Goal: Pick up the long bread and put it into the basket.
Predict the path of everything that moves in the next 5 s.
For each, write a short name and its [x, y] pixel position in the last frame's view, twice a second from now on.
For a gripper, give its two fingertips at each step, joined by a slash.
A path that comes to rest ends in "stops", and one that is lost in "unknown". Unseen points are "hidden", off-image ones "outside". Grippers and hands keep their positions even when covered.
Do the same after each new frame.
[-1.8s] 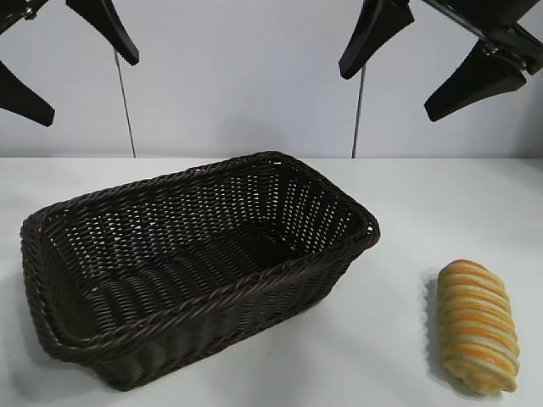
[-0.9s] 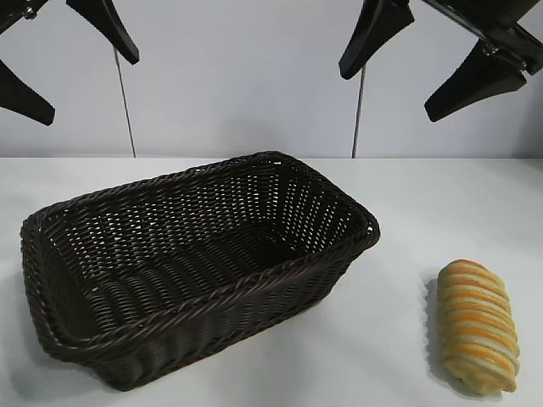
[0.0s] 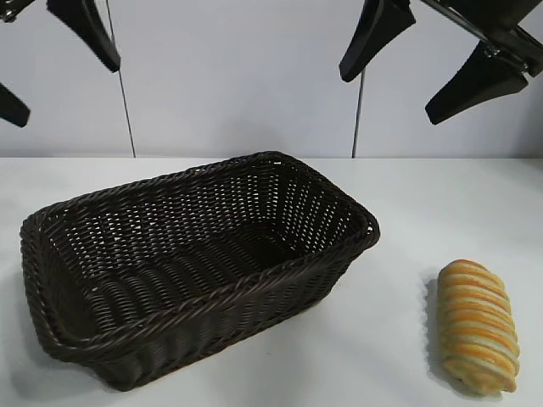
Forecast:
dark wicker basket: [195, 266] [195, 266] [195, 266] [194, 268] [205, 249] [229, 182] [239, 215] [240, 235] stops
left gripper: [116, 70]/[24, 125] [86, 172]/[7, 218] [88, 257]/[0, 297] [87, 293]/[32, 313] [89, 268]/[70, 274] [115, 191]/[100, 196] [136, 215]/[123, 220] [163, 220]/[104, 231] [129, 170]/[43, 187] outside outside

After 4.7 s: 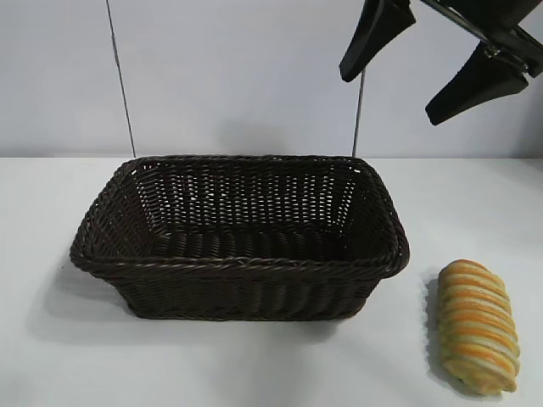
long striped bread: [478, 326] [478, 326] [478, 326] [478, 326] [478, 326] [478, 326] [478, 326] [478, 326] [480, 327] [485, 293] [488, 197]
right gripper: [344, 80]/[431, 122] [344, 80]/[431, 122] [344, 80]/[431, 122] [345, 81]/[431, 122] [368, 106]/[461, 139] [441, 105]/[540, 114] [470, 219]/[541, 225] [471, 262]/[541, 271] [462, 302]/[536, 311] [478, 288]/[519, 296] [481, 189]/[512, 194]

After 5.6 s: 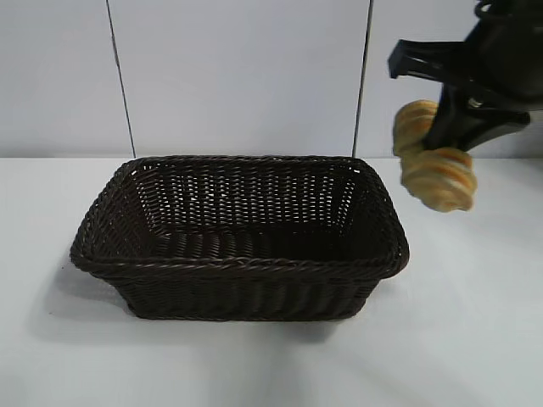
long striped bread: [434, 156] [304, 162] [246, 191] [238, 240] [230, 256] stops
right gripper: [430, 148]/[455, 153] [308, 162]/[326, 157] [258, 202]/[269, 188] [246, 252]/[265, 234] [225, 234]/[268, 211] [209, 82]/[284, 65] [350, 48]/[427, 43] outside outside outside outside

